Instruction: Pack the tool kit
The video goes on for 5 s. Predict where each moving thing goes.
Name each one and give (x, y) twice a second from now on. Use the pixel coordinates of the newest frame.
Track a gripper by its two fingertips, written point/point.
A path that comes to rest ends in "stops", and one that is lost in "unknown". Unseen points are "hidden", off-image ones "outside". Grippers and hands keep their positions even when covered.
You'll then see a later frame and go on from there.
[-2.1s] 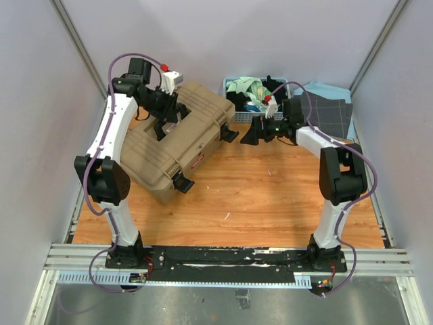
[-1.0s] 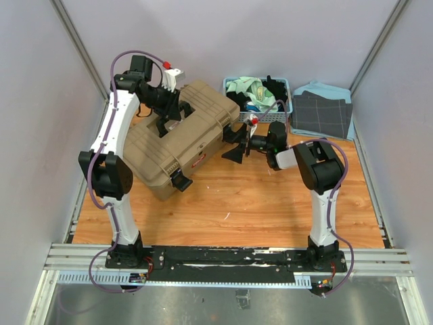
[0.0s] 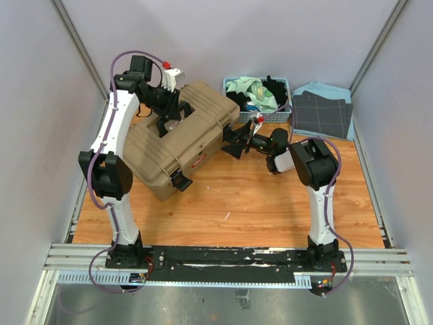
robot's right gripper: (221, 147)/(227, 134) (222, 149)/(226, 136) (223, 147)/(227, 135) (222, 143)/(228, 131) (219, 131)/(226, 126) (218, 126)/(224, 123) (217, 122)/(225, 121) (217, 116)/(225, 120) (217, 113)/(226, 120) (217, 110)/(227, 122) (226, 106)/(233, 122)

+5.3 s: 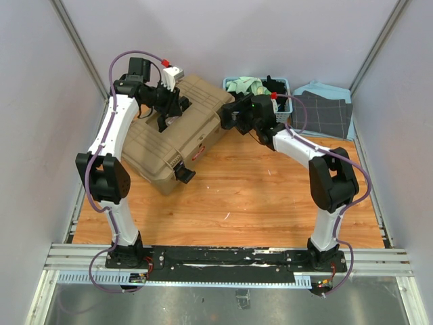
robot's right gripper: (225, 106)/(232, 121) (223, 105)/(232, 122) (219, 102)/(229, 119) (218, 104)/(228, 121) (216, 106)/(227, 123) (214, 110)/(225, 124) (212, 113)/(223, 126) (211, 115)/(220, 127) (212, 116)/(219, 127) (209, 116)/(219, 128) (210, 119)/(220, 130)

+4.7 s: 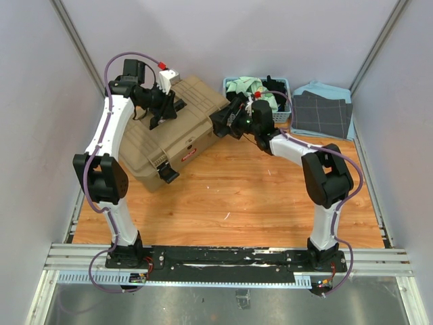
robot's right gripper: (209, 118)/(220, 129) (209, 118)/(219, 130) (209, 118)/(218, 130) (208, 118)/(217, 130) (207, 119)/(214, 131) (208, 120)/(216, 132) (209, 122)/(219, 136) (213, 124)/(220, 138) (213, 125)/(221, 138) (213, 125)/(221, 139) (210, 126)/(217, 143)

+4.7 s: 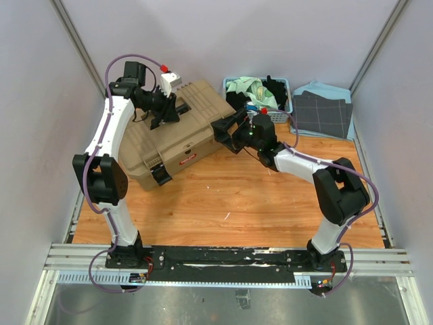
robot's right gripper: (212, 124)/(219, 140) (213, 129)/(220, 148) (217, 130)/(225, 149) (212, 127)/(220, 141) (210, 123)/(218, 136) (210, 123)/(218, 135) (210, 122)/(217, 133) (210, 121)/(217, 132) (210, 122)/(218, 133) (211, 119)/(219, 130) (212, 105)/(220, 117)

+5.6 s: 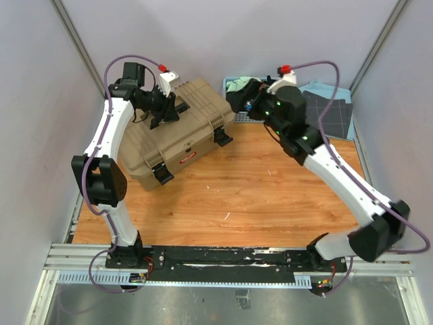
robot's right gripper: (229, 96)/(250, 101) (235, 145)/(246, 151) (227, 146)/(236, 153) (221, 139)/(226, 144) (220, 133)/(225, 138) (218, 132)/(222, 137) (217, 131)/(221, 135) (217, 130)/(221, 135) (216, 130)/(220, 135) stops

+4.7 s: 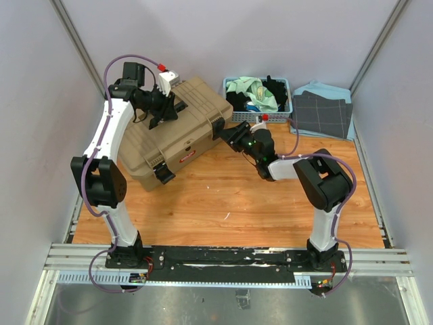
robot's right gripper: (216, 130)/(220, 135) (215, 105)/(216, 107) (239, 112)/(245, 115) (238, 146)/(247, 137) (226, 157)/(231, 145) (219, 145)/(224, 131) (213, 150)/(217, 137) (215, 149)/(220, 135) (214, 139)/(221, 133) (215, 130)/(221, 130) (217, 125)/(222, 129)

